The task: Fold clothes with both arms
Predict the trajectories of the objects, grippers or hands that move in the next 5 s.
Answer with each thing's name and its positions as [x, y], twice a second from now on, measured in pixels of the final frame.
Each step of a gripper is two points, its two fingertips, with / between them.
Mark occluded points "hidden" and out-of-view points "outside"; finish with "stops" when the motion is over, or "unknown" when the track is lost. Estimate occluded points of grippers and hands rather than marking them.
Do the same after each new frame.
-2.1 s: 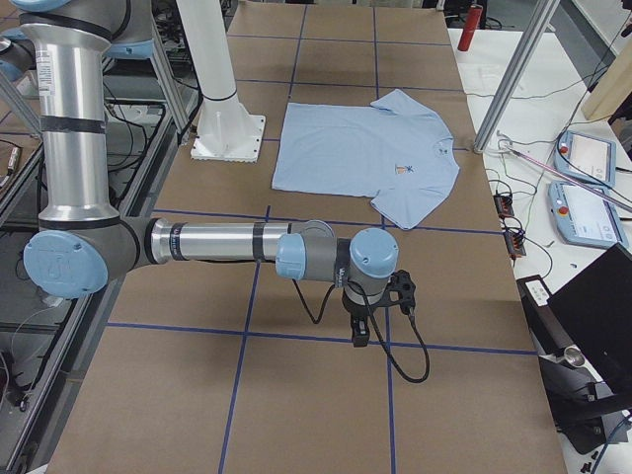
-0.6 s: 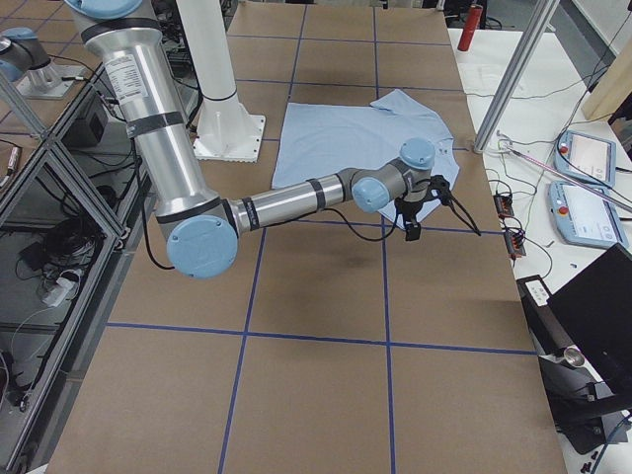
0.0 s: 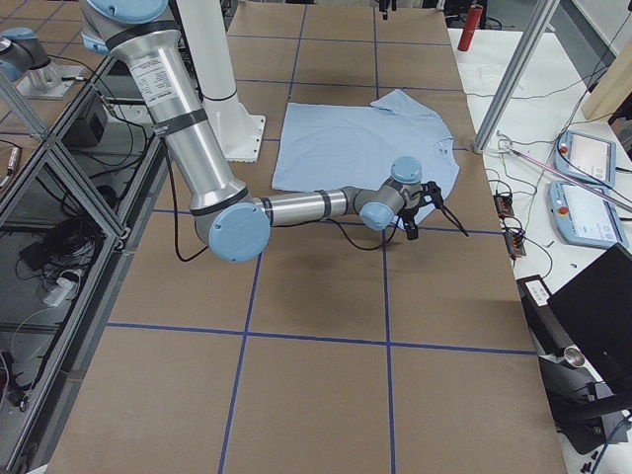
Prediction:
robot's left gripper: [393, 12]/[385, 20] [394, 11]/[385, 20] [394, 11]/[385, 19] [394, 11]/[386, 19] [394, 10]/[386, 19] [395, 9]/[387, 17] [396, 9]/[388, 17] [398, 16]/[393, 24] [386, 56]/[386, 64] [385, 79]/[387, 88] [391, 87]/[394, 96]
robot's right gripper: [401, 215]/[410, 237] [407, 217]/[415, 237] [407, 221]/[413, 234] [411, 222]/[411, 223] [408, 188]/[408, 188] [406, 158]/[406, 158] [417, 157]/[418, 163] [418, 143]/[422, 160] [411, 140]/[412, 160] [395, 145]/[399, 164] [390, 147]/[394, 166]

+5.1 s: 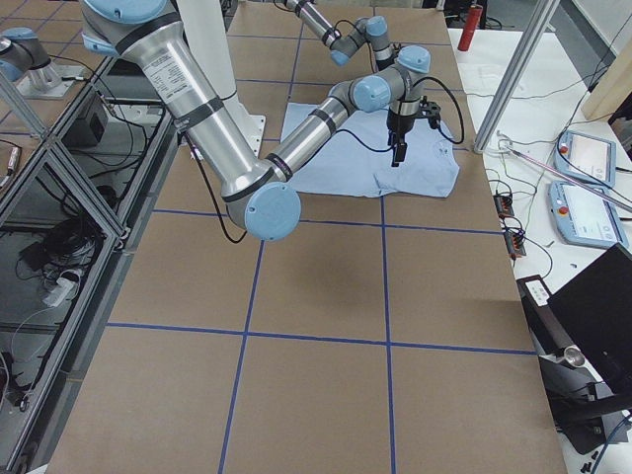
robot's left gripper: [392, 87]/[394, 97] [393, 88]/[396, 96] [395, 90]/[396, 96] [398, 93]/[398, 94] [406, 97]/[406, 97] [413, 116]/[413, 116] [414, 120]/[416, 122] [403, 111]/[409, 118] [374, 93]/[376, 101] [352, 69]/[352, 76] [350, 68]/[349, 75]
robot's right gripper: [390, 147]/[394, 166] [390, 147]/[394, 166] [390, 147]/[394, 167] [390, 148]/[394, 168] [389, 151]/[393, 170] [388, 152]/[392, 171] [387, 154]/[390, 174] [375, 164]/[378, 185] [333, 160]/[331, 179] [296, 162]/[291, 180] [286, 170]/[280, 188]

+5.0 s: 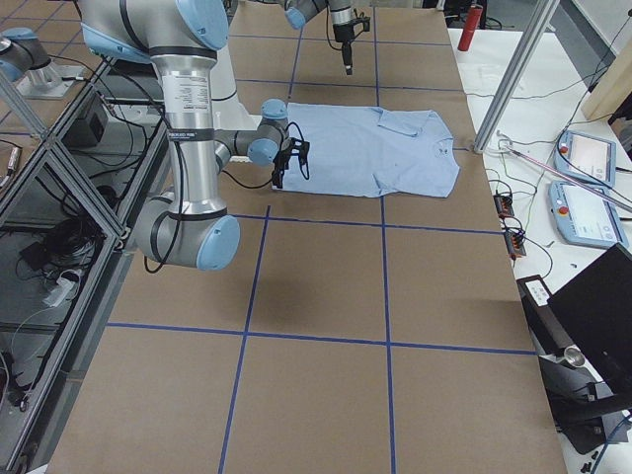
robot's left gripper: [350, 68]/[349, 75] [351, 68]/[350, 74] [350, 67]/[349, 73] [350, 67]/[349, 74] [325, 83]/[326, 91] [293, 97]/[296, 106] [289, 97]/[292, 108] [289, 98]/[293, 109] [290, 100]/[293, 109] [291, 104]/[292, 108] [291, 105]/[291, 106]
robot's right gripper: [286, 170]/[280, 188] [281, 176]/[276, 192] [278, 182]/[275, 191] [278, 183]/[278, 184] [281, 165]/[281, 165] [285, 160]/[285, 161] stops

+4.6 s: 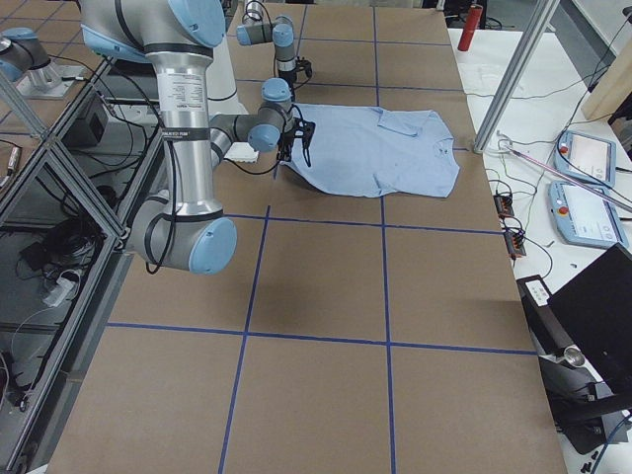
light blue t-shirt: [369, 150] [360, 147] [351, 144] [343, 141] [336, 143] [337, 145] [345, 146] [352, 146] [357, 145] stops
robot's left gripper: [291, 104]/[292, 108] [291, 105]/[291, 105] [284, 90]/[284, 90] [259, 78]/[259, 78] [247, 72]/[247, 72] [276, 67]/[276, 68] [304, 72]/[304, 72] [341, 75]/[341, 76] [365, 85]/[365, 86] [368, 87]/[368, 87] [371, 91]/[371, 91]
robot's right gripper: [289, 160]/[288, 161] [289, 161]/[289, 162] [281, 158]/[281, 159] [249, 151]/[248, 151] [247, 143]/[247, 144] [289, 146]/[289, 146] [336, 151]/[336, 151] [366, 157]/[366, 158] [386, 164]/[385, 164] [392, 170]/[392, 170] [396, 167]/[396, 167]

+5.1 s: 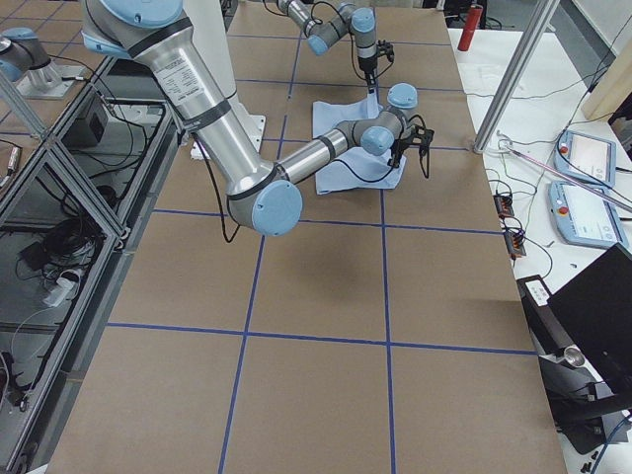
light blue t-shirt: [357, 146] [357, 147] [357, 147] [357, 147] [357, 147] [357, 147] [356, 147] [335, 156] [314, 164] [309, 166] [309, 166]
robot's left gripper: [371, 92]/[371, 93] [371, 92]/[372, 95] [371, 83]/[374, 93] [368, 79]/[372, 91] [368, 79]/[372, 90] [368, 79]/[372, 90] [368, 79]/[372, 91] [368, 79]/[371, 91] [366, 80]/[370, 92] [345, 85]/[350, 95] [308, 105]/[317, 115]
robot's right gripper: [396, 166]/[395, 166] [395, 165]/[393, 170] [386, 159]/[379, 179] [339, 173]/[334, 194] [331, 179]/[326, 198] [326, 184]/[324, 193] [317, 186]/[317, 186] [267, 186]/[267, 186] [245, 180]/[244, 184] [279, 149]/[274, 169] [308, 134]/[302, 157]

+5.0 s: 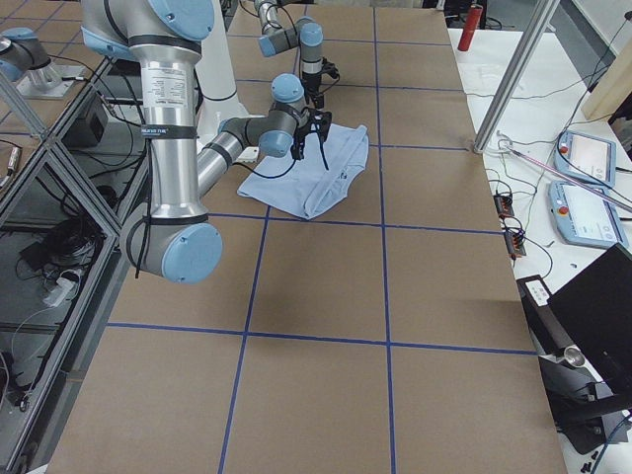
light blue t-shirt: [309, 166] [309, 166] [309, 166] [309, 166] [311, 165] [317, 161] [331, 153] [352, 149] [360, 148] [365, 147] [365, 147]
robot's left gripper: [309, 105]/[318, 115] [296, 111]/[306, 121] [300, 112]/[310, 120] [303, 115]/[308, 119] [308, 116]/[308, 116] [329, 107]/[330, 107] [361, 104]/[361, 104] [389, 107]/[389, 107] [411, 114]/[411, 114] [418, 114]/[419, 116] [413, 103]/[419, 111]
robot's right gripper: [307, 135]/[301, 158] [312, 129]/[307, 152] [313, 127]/[307, 150] [314, 130]/[308, 153] [314, 131]/[308, 154] [314, 130]/[308, 153] [314, 132]/[308, 155] [315, 136]/[309, 159] [317, 139]/[311, 161] [319, 139]/[313, 161] [324, 145]/[320, 167]

